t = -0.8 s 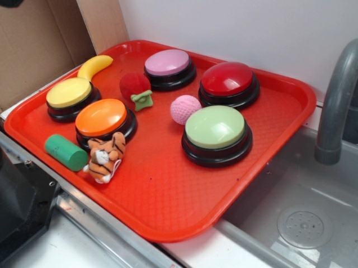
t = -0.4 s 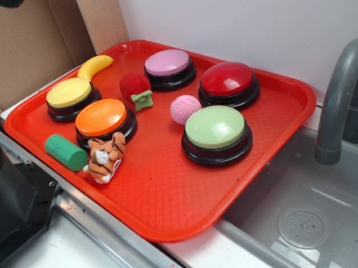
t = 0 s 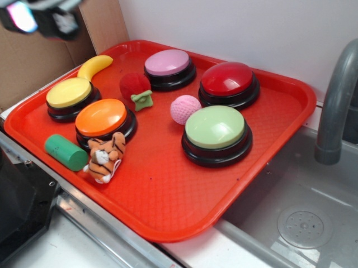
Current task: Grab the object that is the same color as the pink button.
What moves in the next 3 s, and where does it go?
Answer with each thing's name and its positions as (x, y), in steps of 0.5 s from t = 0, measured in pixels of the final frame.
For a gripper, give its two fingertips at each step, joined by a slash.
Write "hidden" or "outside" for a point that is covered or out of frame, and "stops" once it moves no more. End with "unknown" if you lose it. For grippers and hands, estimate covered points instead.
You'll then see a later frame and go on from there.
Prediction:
robot's right gripper: (30, 40)/(62, 44) (104, 81)/(145, 76) (137, 99)/(179, 86) (152, 116)/(192, 101) (166, 122)/(205, 107) (177, 120)/(203, 110) (172, 118)/(195, 112)

